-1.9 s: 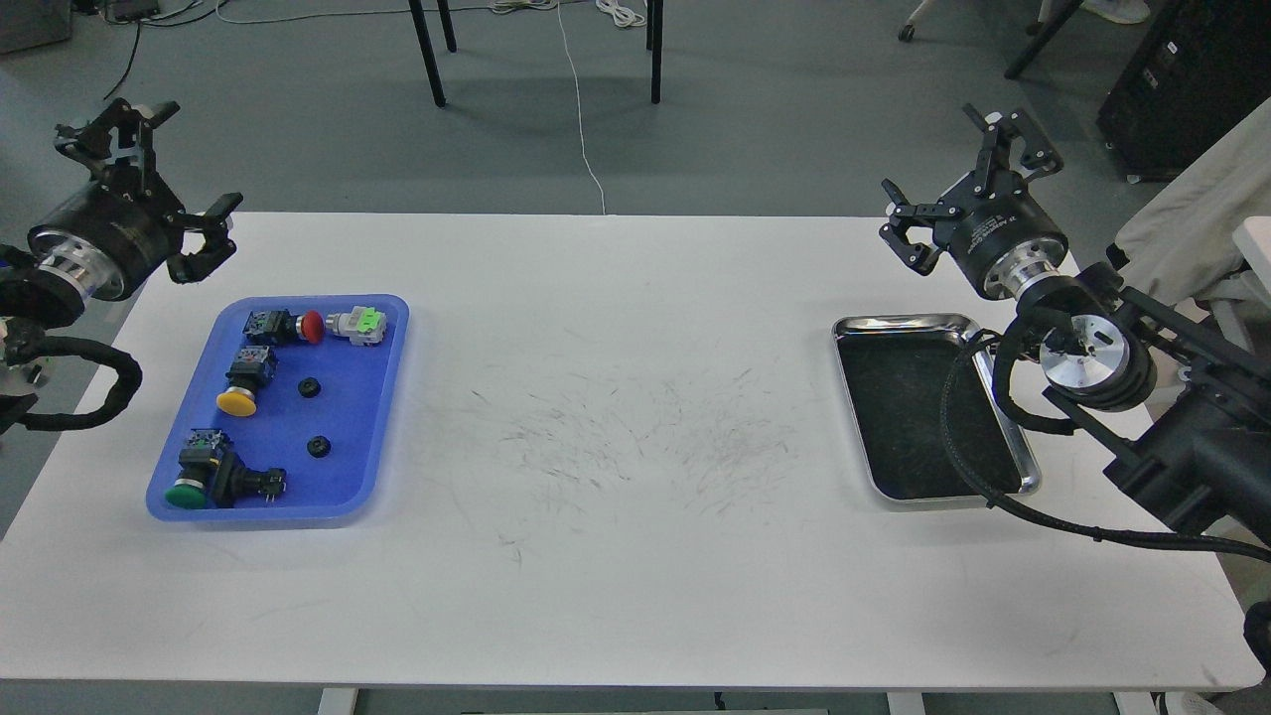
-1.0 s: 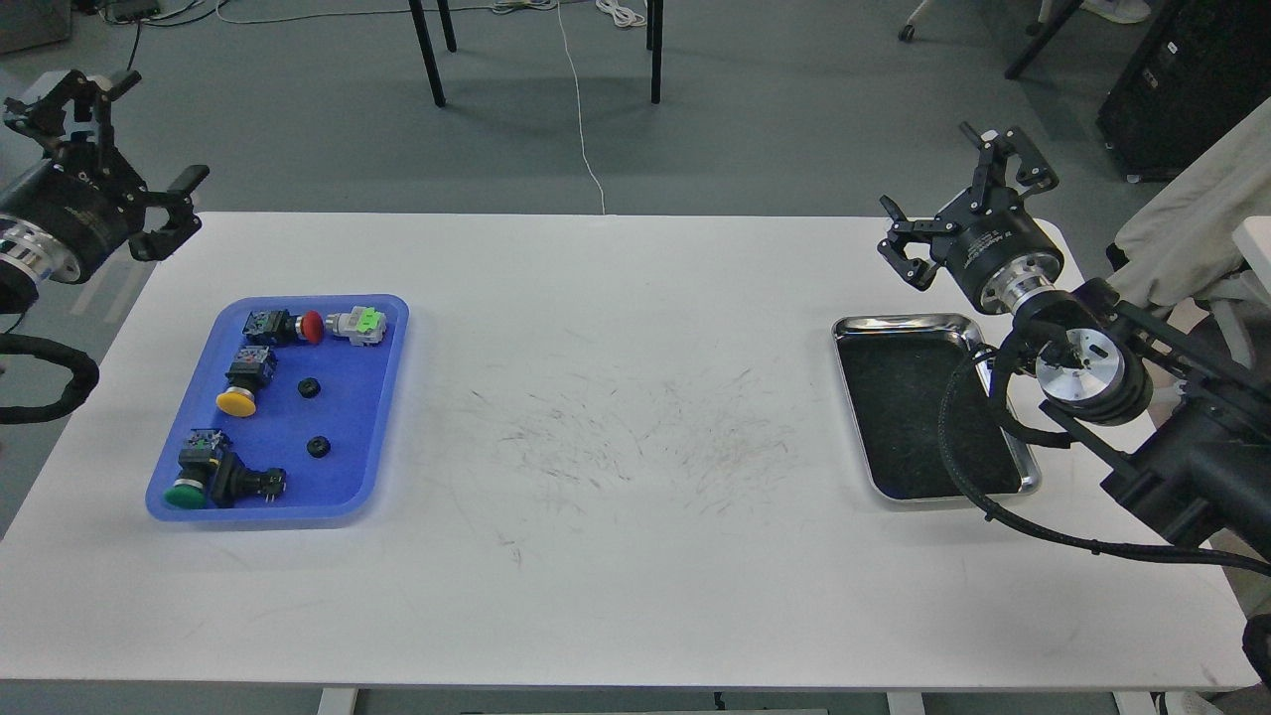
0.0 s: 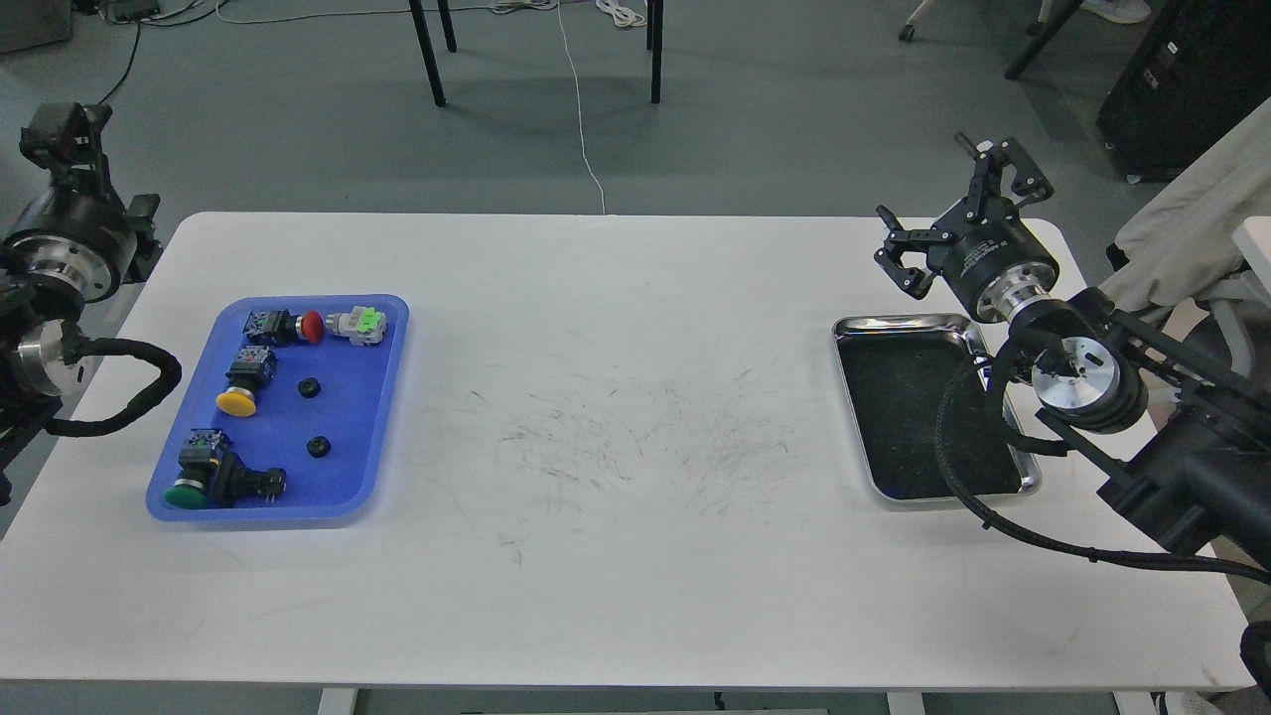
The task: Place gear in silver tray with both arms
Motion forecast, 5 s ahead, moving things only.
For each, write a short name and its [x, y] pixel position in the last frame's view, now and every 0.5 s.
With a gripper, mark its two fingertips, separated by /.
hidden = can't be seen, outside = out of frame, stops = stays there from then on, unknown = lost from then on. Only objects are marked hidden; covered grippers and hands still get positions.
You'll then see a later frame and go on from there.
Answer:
robot's left gripper: [104, 111]/[154, 192] [211, 151]/[241, 229] [157, 75]/[217, 159] [166, 70]/[233, 151] [202, 113]/[277, 181] [213, 131]/[282, 198] [202, 141]/[271, 207] [203, 150]/[269, 216] [194, 150]/[257, 218] [181, 162]/[224, 237] [214, 175]/[218, 250]
robot's right gripper: [964, 140]/[891, 205] [972, 141]/[897, 205] [973, 145]/[898, 208] [982, 141]/[905, 203] [984, 146]/[908, 208] [986, 149]/[910, 210] [993, 142]/[914, 201] stops

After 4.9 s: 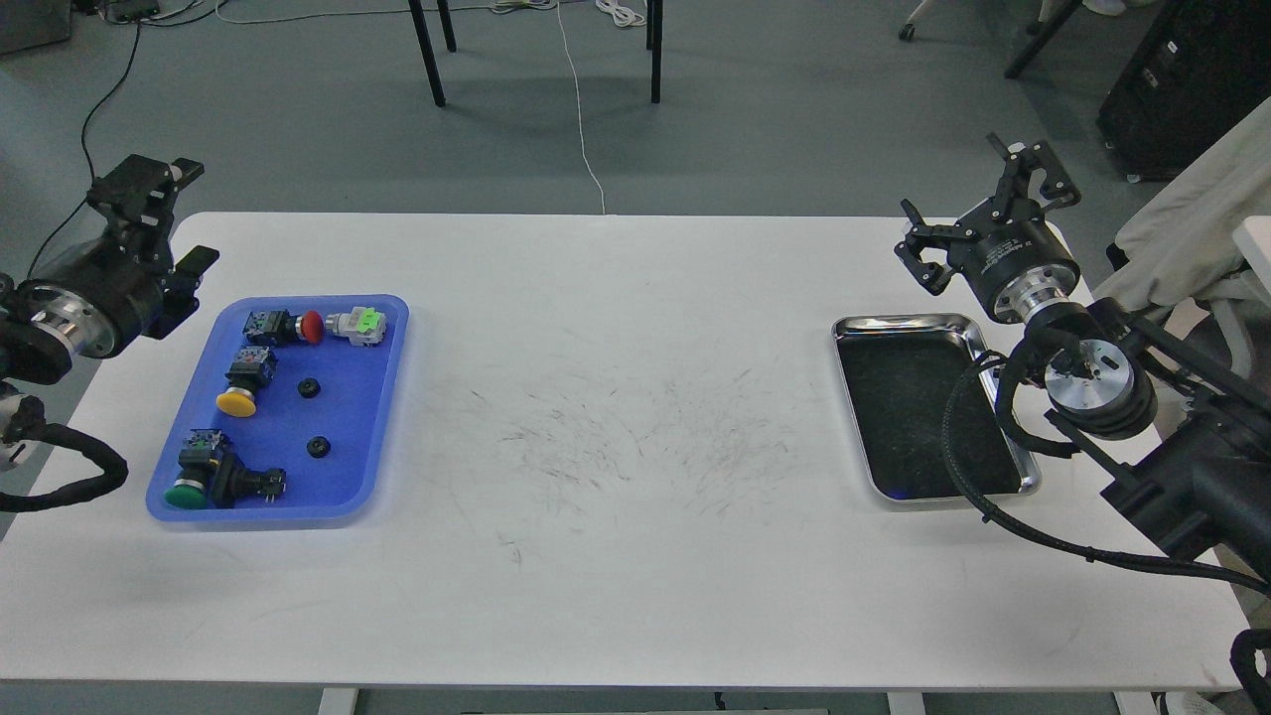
robot's left gripper: [194, 167]/[211, 246] [239, 128]/[230, 201] [185, 106]/[243, 181] [335, 199]/[371, 272] [384, 238]/[402, 311] [409, 242]/[397, 311] [355, 237]/[311, 290] [299, 188]/[263, 247] [214, 162]/[222, 236] [262, 230]/[227, 287] [308, 265]/[237, 275]
robot's right gripper: [996, 140]/[915, 199] [993, 143]/[913, 202] [1002, 145]/[922, 204] [1012, 144]/[936, 208] [1007, 152]/[932, 215] [1004, 149]/[928, 211] [1001, 152]/[924, 214] [995, 154]/[919, 216] [988, 159]/[912, 221] [988, 167]/[913, 227] [983, 169]/[909, 230]

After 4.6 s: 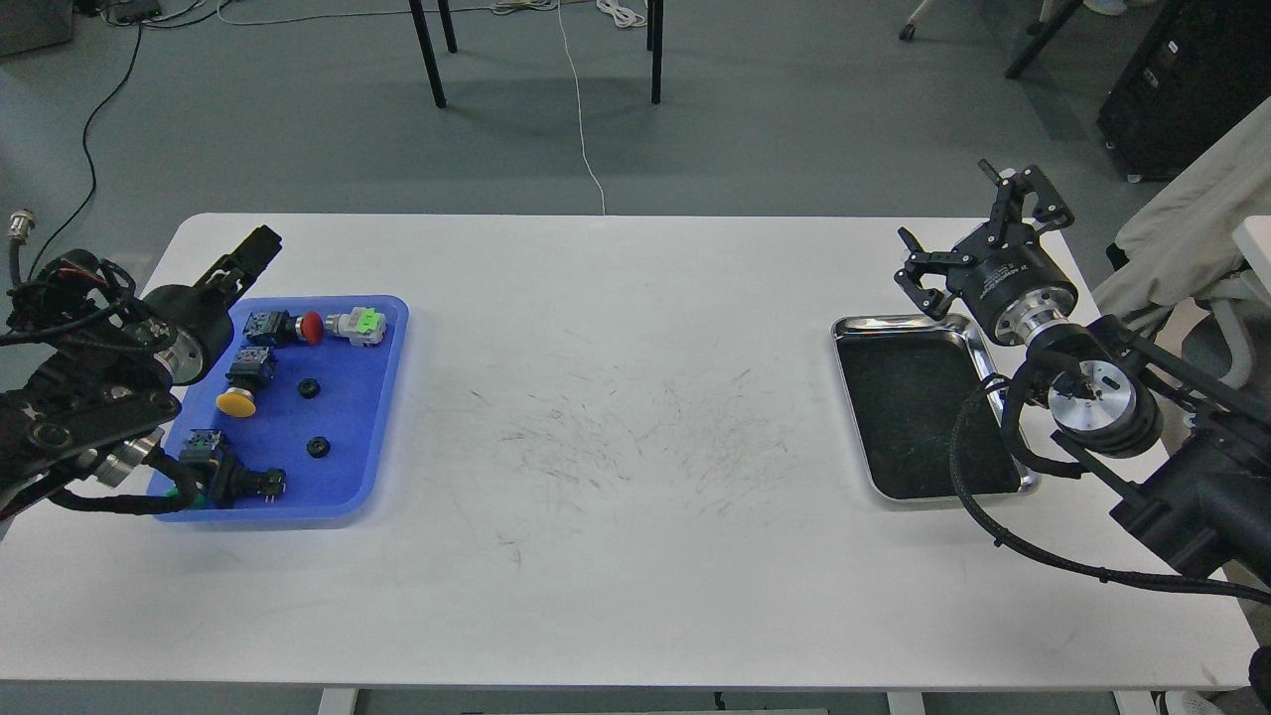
robot's left gripper: [271, 231]/[224, 280] [322, 273]/[249, 269] [354, 329]/[292, 289] [315, 343]/[256, 295] [282, 369]/[233, 319] [283, 383]/[242, 326] [299, 450]/[275, 397] [352, 456]/[330, 408] [361, 461]/[340, 416] [336, 449]/[316, 409] [333, 459]/[315, 424]
robot's right gripper: [987, 167]/[912, 227] [982, 170]/[908, 231] [981, 171]/[909, 233] [984, 170]/[912, 233] [975, 172]/[905, 236] [972, 175]/[903, 239] [971, 181]/[904, 245] [972, 185]/[904, 249] [971, 193]/[905, 257] [977, 187]/[909, 251] [982, 183]/[914, 247]

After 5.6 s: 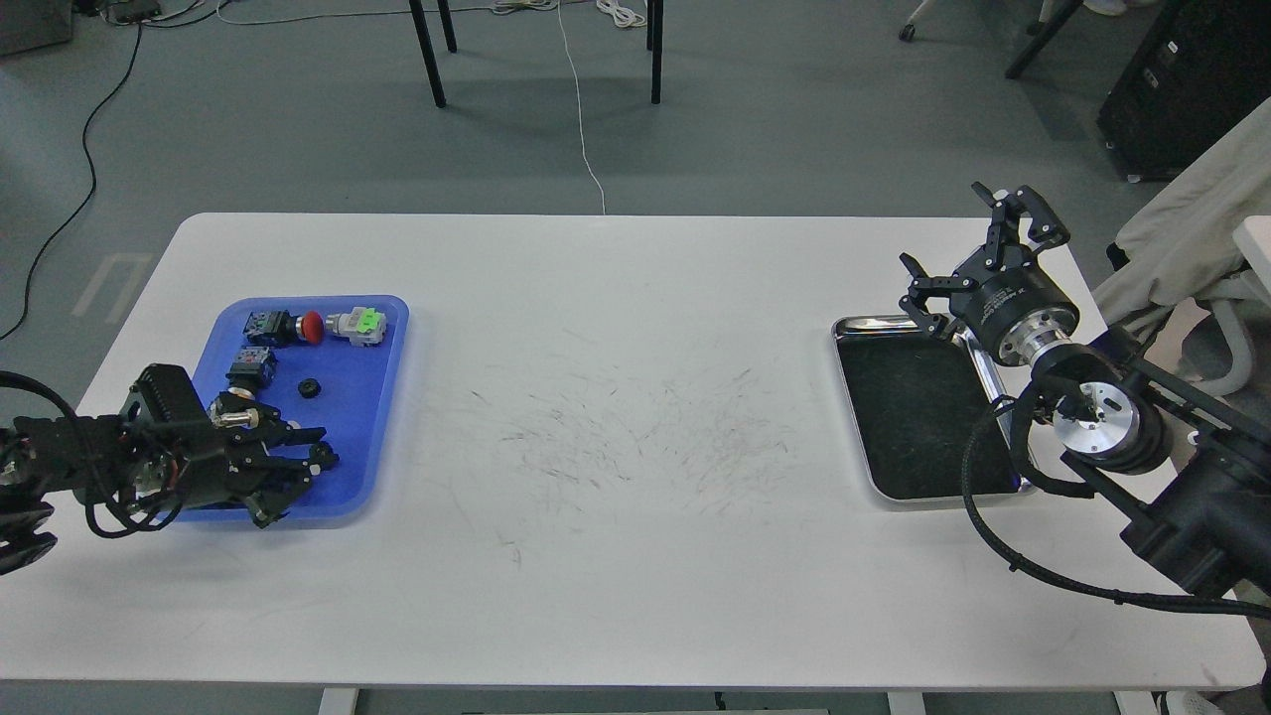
small black gear: [322, 449] [330, 449] [304, 433] [378, 277] [570, 293] [702, 375] [674, 392] [700, 426] [703, 431] [713, 439] [710, 439]
robot's left gripper: [335, 462]/[324, 442] [341, 457]/[337, 449] [315, 435]/[312, 430] [387, 255]/[382, 251] [581, 270]/[577, 265] [743, 392]/[739, 387] [677, 393]/[672, 388] [708, 428]/[702, 422] [714, 433]/[697, 418] [721, 402]/[697, 385] [735, 248]/[704, 243]
robot's right gripper: [981, 189]/[913, 253] [981, 189]/[913, 253] [985, 190]/[916, 254] [985, 190]/[917, 254] [985, 186]/[916, 250] [1000, 177]/[931, 243] [1010, 175]/[942, 242] [1015, 176]/[947, 243] [1014, 177]/[946, 243] [1016, 178]/[948, 244] [1042, 142]/[977, 216]

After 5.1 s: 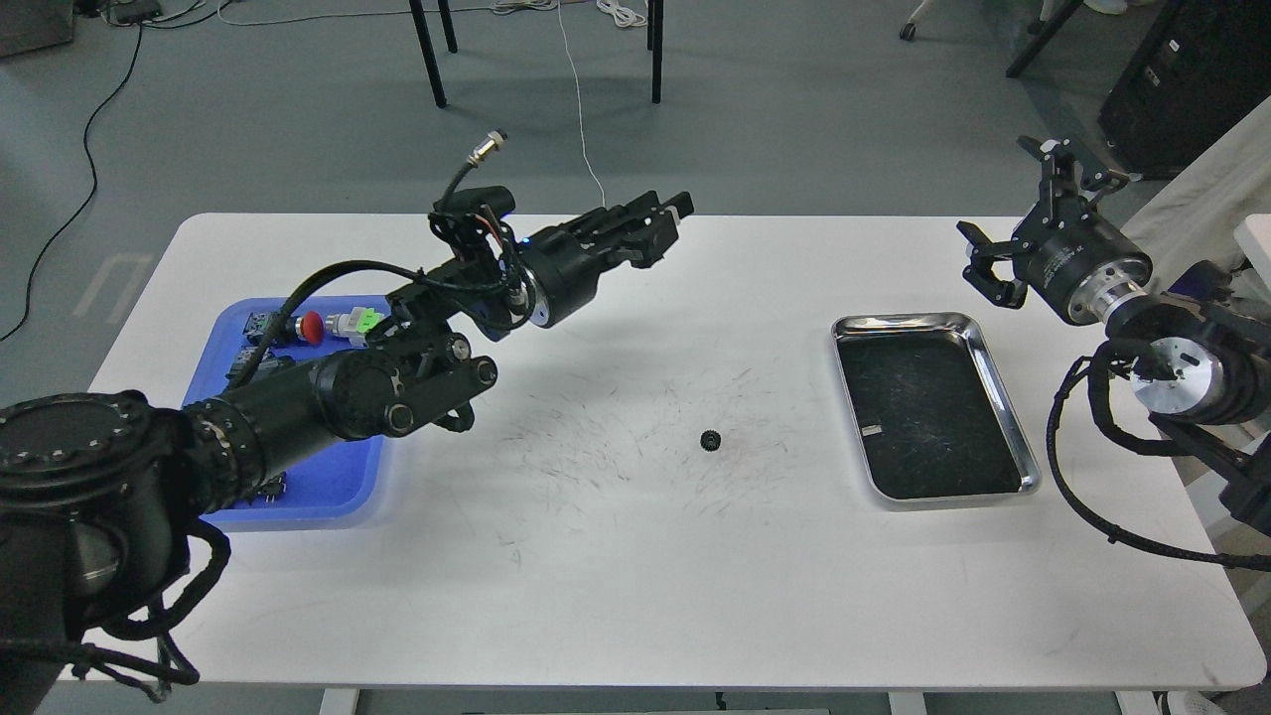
robot's left gripper: [695, 204]/[664, 204] outside/[362, 31] [132, 9]/[156, 91] [102, 60]/[154, 141] [69, 24]/[142, 107] [46, 5]/[130, 89] [45, 7]/[129, 90] stops
robot's right gripper: [1029, 144]/[970, 221] [934, 164]/[914, 250] [890, 141]/[901, 219] [790, 207]/[838, 250] [720, 309]/[783, 304] [671, 411]/[719, 380] [677, 444]/[717, 410] [688, 453]/[723, 419] [699, 461]/[726, 433] [709, 456]/[726, 437] [719, 450]/[722, 446]

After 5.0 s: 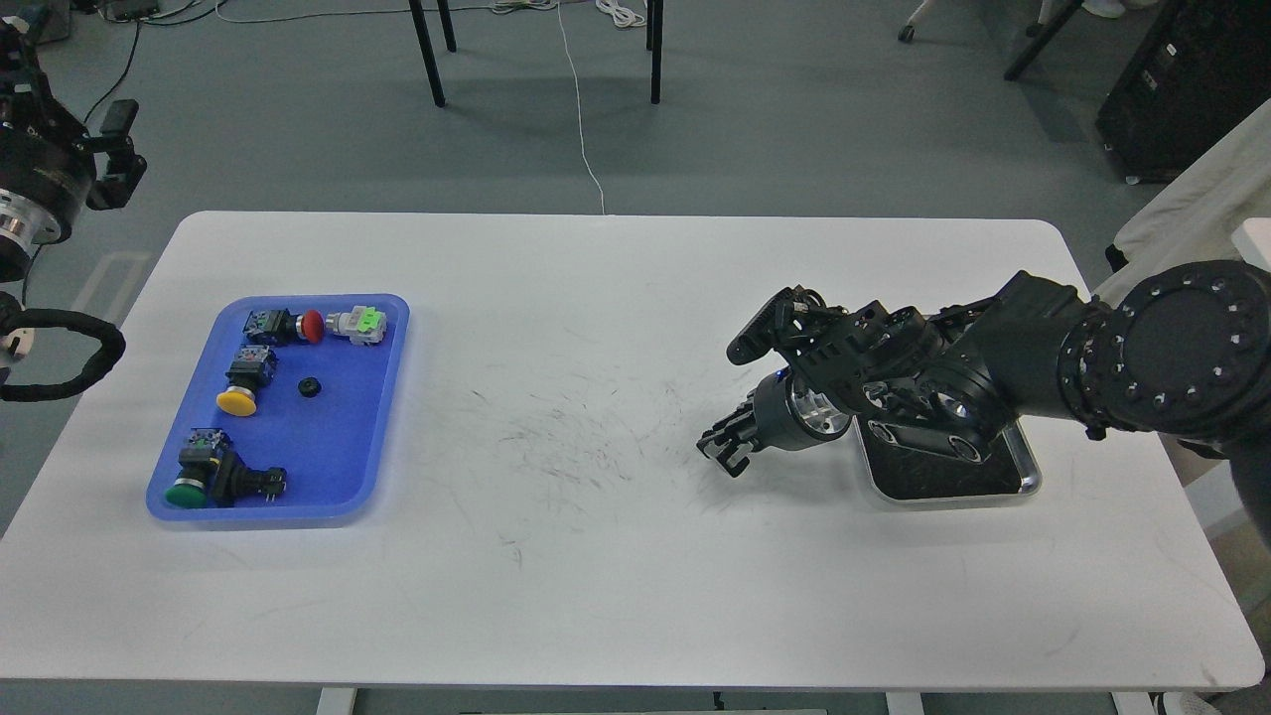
small black gear: [711, 439] [772, 352] [911, 308] [928, 353] [905, 370] [890, 374] stops
robot's left gripper: [45, 17]/[127, 99] [47, 29]/[128, 111] [40, 38]/[120, 119] [40, 48]/[119, 129] [35, 50]/[114, 130] [39, 52]/[117, 132] [38, 54]/[116, 134] [40, 58]/[118, 138] outside/[73, 142] outside/[15, 128] [45, 124]/[126, 197]
robot's right gripper: [719, 450]/[722, 446] [759, 348]/[762, 345] [915, 314]/[919, 313] [942, 386]/[946, 384] [887, 372]/[891, 370] [896, 377]/[901, 375] [885, 376]/[912, 365] [862, 334]/[911, 321] [847, 119]/[887, 148] [867, 22]/[875, 84] outside/[919, 79]

